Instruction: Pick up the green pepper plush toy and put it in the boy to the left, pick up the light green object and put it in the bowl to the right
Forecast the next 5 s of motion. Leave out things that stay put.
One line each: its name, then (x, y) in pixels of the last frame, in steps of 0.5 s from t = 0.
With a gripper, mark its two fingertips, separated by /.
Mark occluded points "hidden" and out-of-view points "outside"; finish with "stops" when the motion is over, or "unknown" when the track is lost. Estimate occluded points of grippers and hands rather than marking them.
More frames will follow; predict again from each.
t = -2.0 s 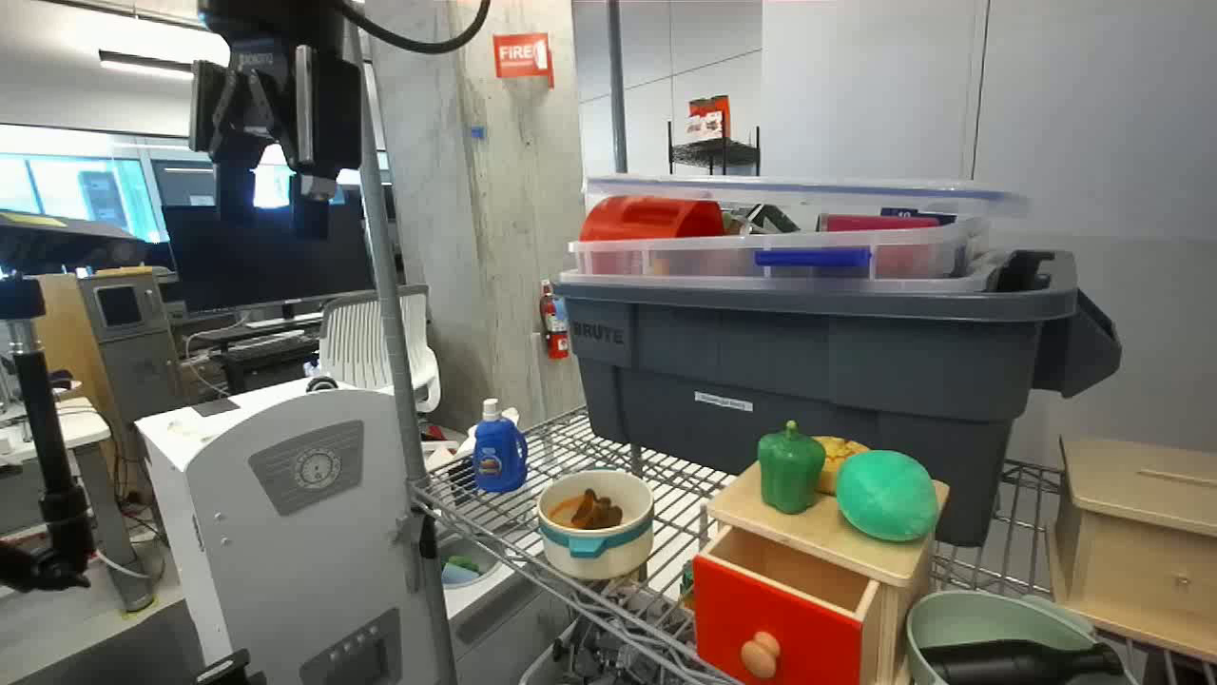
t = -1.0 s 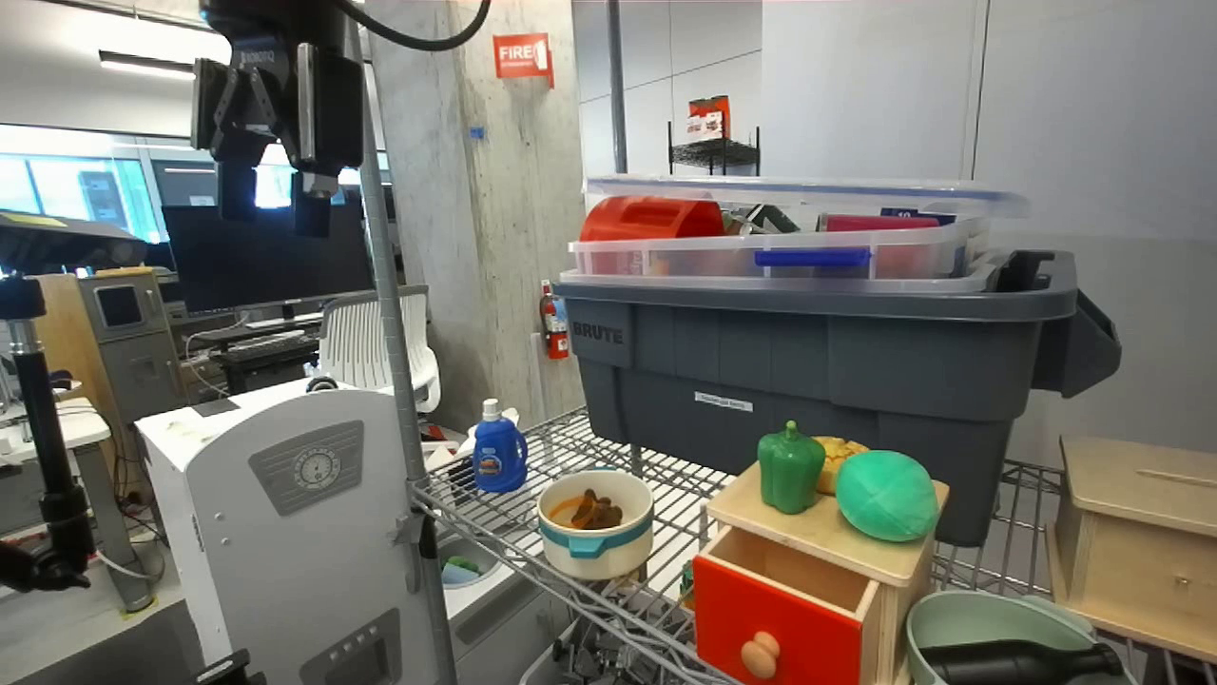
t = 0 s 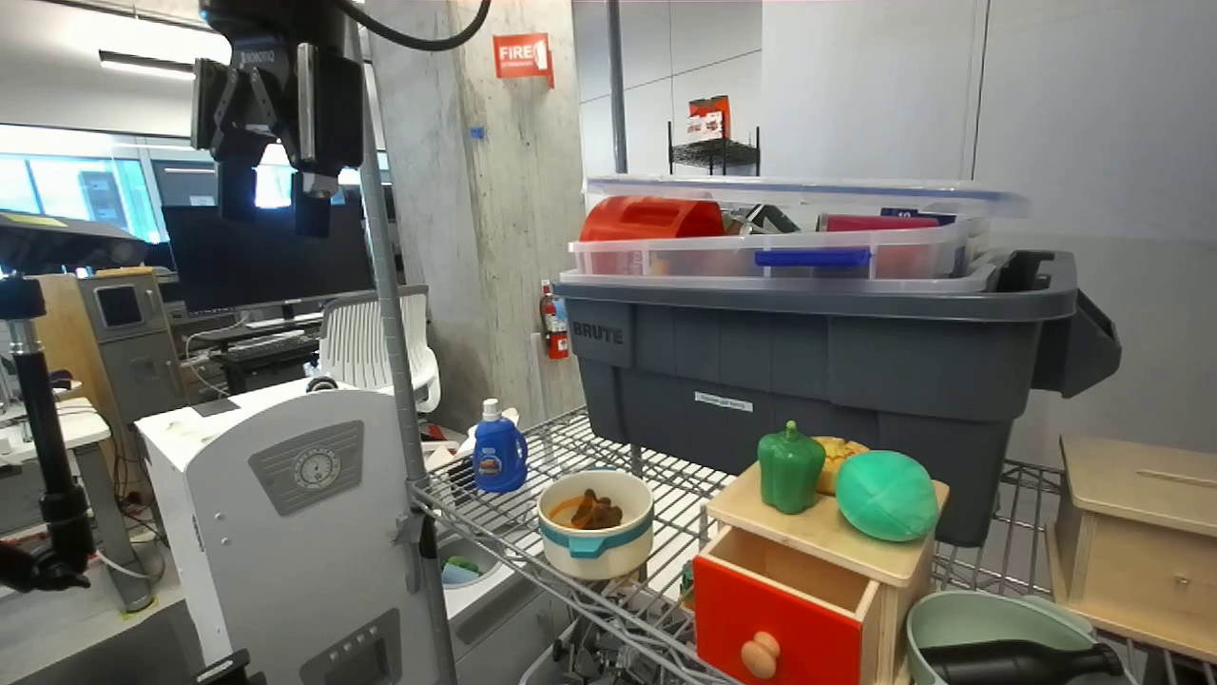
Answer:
gripper: (306, 236)/(238, 220) (317, 236)/(251, 225) (382, 209)/(327, 233) (391, 229)/(321, 231) (400, 248)/(313, 241) (439, 225)/(354, 233) (452, 219)/(372, 235) stops

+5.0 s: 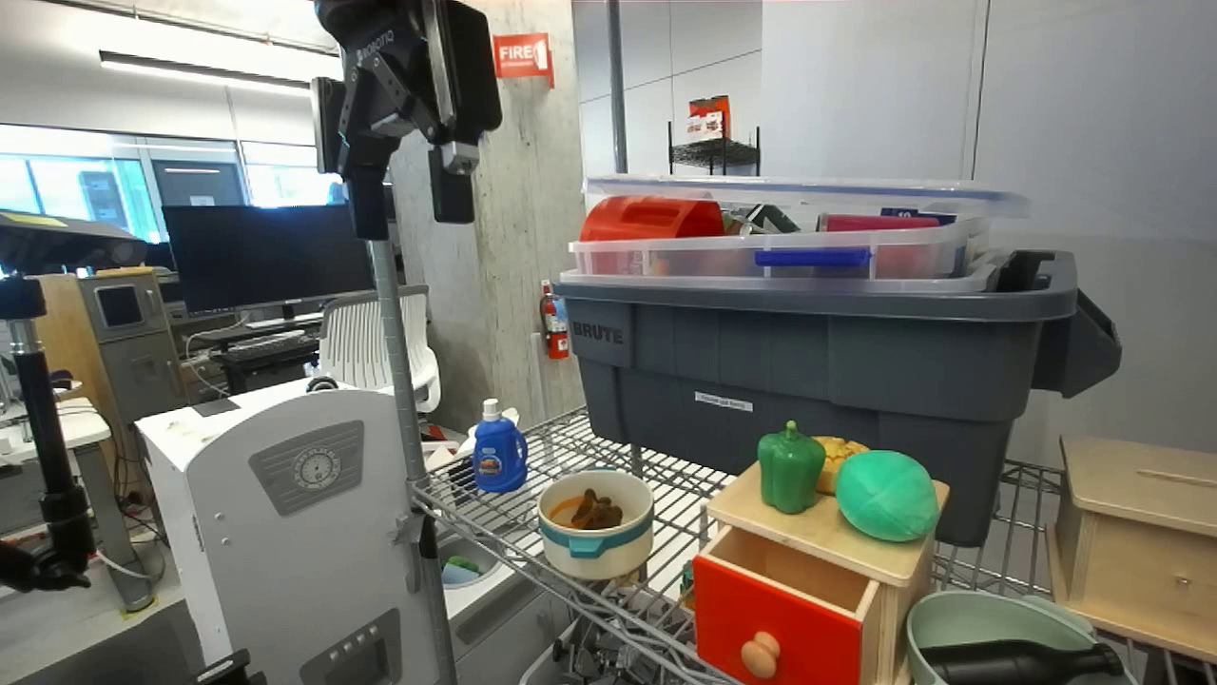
gripper: (452, 223)/(373, 239) (452, 223)/(373, 239) (452, 223)/(373, 239) (458, 227)/(379, 242) (541, 221)/(451, 236) (721, 181)/(583, 203) (826, 197)/(678, 209) (901, 274)/(750, 272) (870, 295)/(739, 289) (861, 338)/(742, 325) (859, 374)/(745, 356)

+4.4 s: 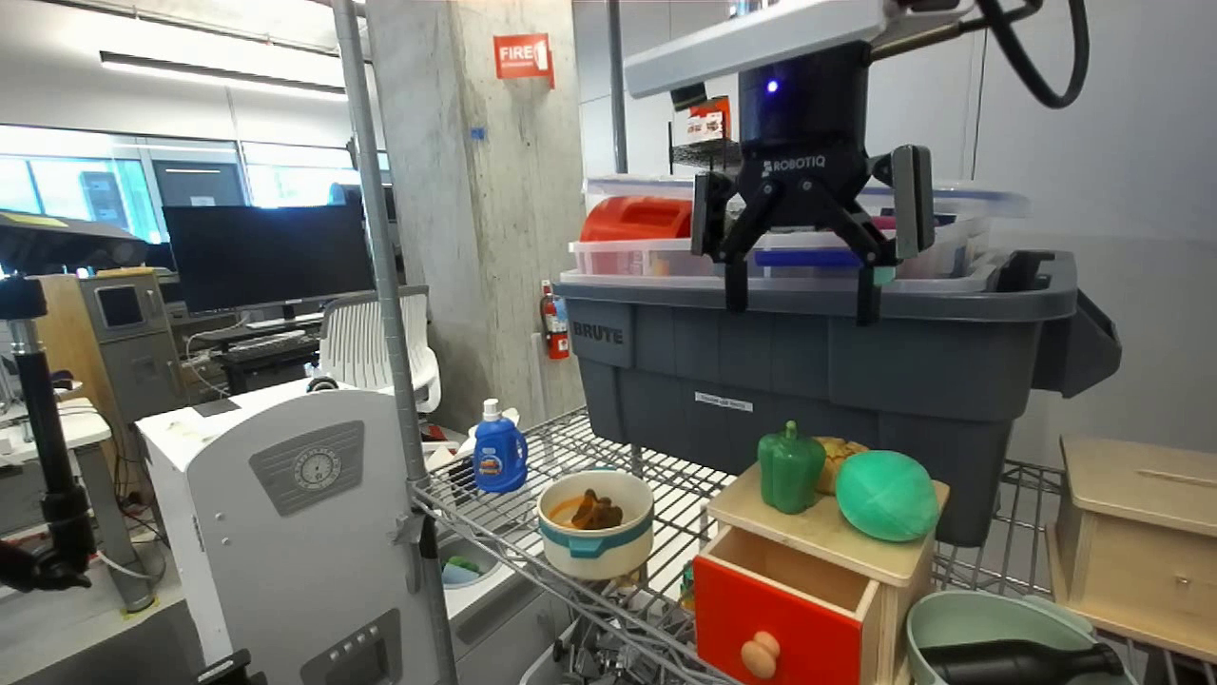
gripper: (861, 325)/(740, 313) (860, 370)/(745, 353) (842, 389)/(732, 368) (830, 419)/(721, 393) (836, 427)/(727, 400) (837, 437)/(728, 408) (837, 452)/(729, 422) (832, 459)/(738, 432) (810, 463)/(755, 446) (803, 461)/(749, 445) (788, 459)/(736, 445)

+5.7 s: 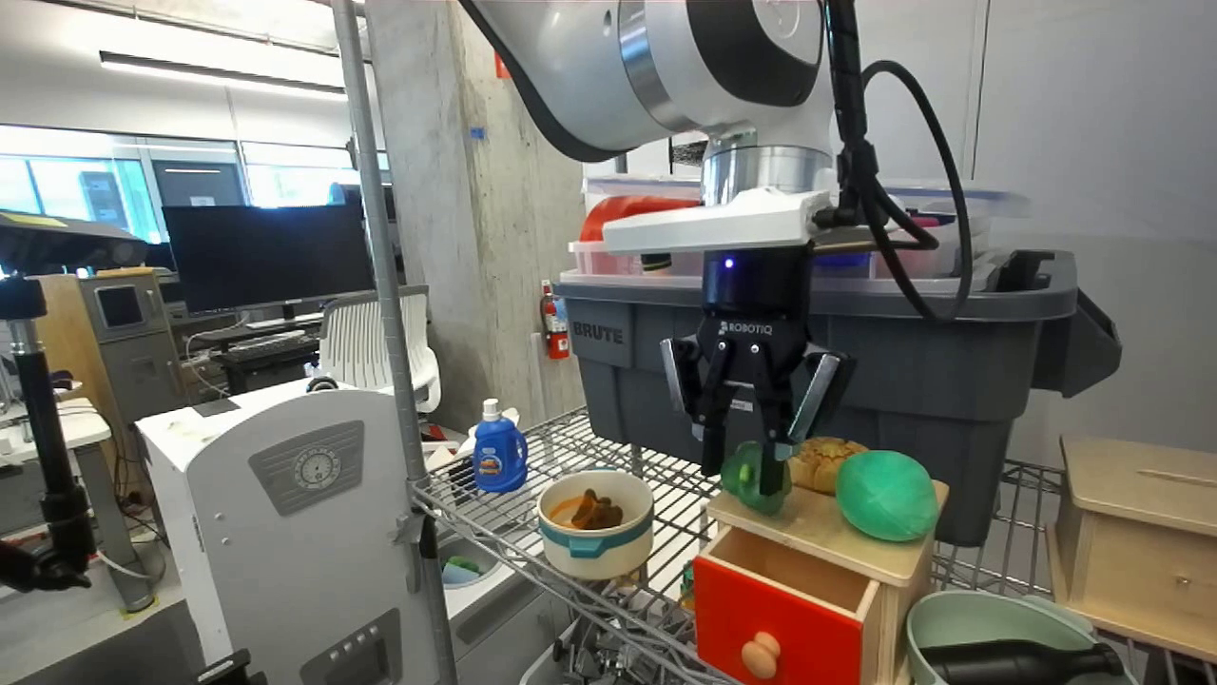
green toy bell pepper: (757, 478) (740, 531) (740, 531) (740, 531) (740, 531) (740, 531) (740, 531) (740, 531) (742, 532) (759, 542) (764, 547)
gripper: (766, 492)/(712, 476) (766, 542)/(707, 518) (762, 530)/(700, 505) (744, 497)/(685, 477) (724, 490)/(670, 472) (727, 491)/(676, 475) (718, 471)/(669, 458) (715, 471)/(666, 458) (697, 478)/(650, 465) (705, 506)/(656, 491) (712, 507)/(663, 491)

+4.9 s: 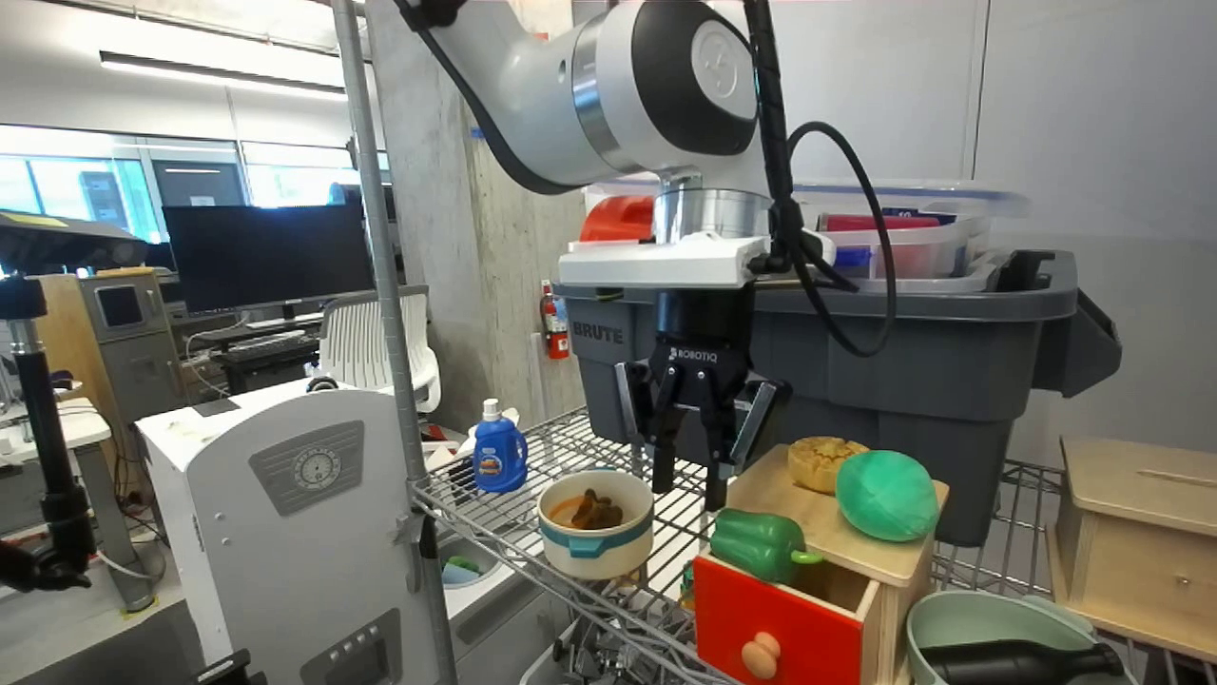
green toy bell pepper: (763, 546) (771, 550) (786, 556) (793, 558) stops
gripper: (711, 508)/(662, 492) (722, 511)/(672, 494) (743, 519)/(690, 501) (742, 515)/(689, 498) (724, 468)/(672, 454) (728, 439)/(674, 427) (773, 447)/(714, 433) (789, 471)/(729, 456) (790, 514)/(732, 495) (800, 534)/(741, 513) (811, 553)/(749, 530)

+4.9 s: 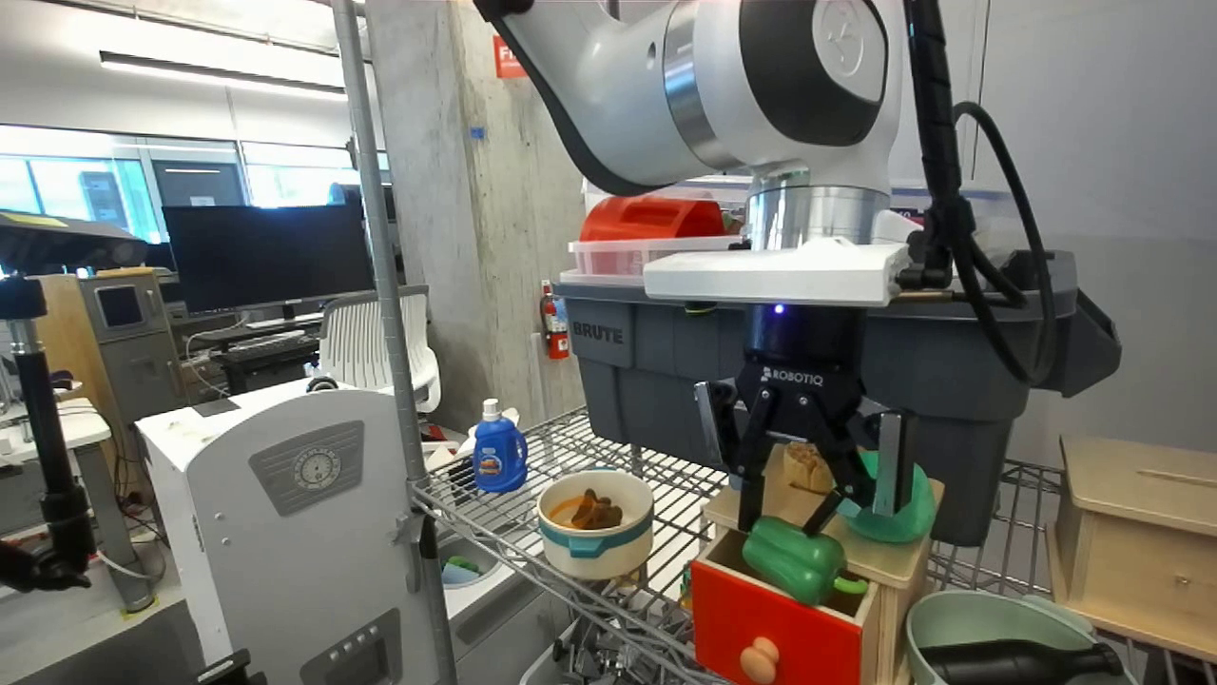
gripper: (812, 553)/(750, 530) (800, 528)/(740, 508) (781, 487)/(723, 472) (758, 460)/(698, 447) (767, 429)/(660, 410) (751, 417)/(644, 399) (758, 442)/(645, 418) (762, 447)/(647, 422) (805, 403)/(682, 385) (849, 344)/(721, 336) (903, 349)/(768, 341)

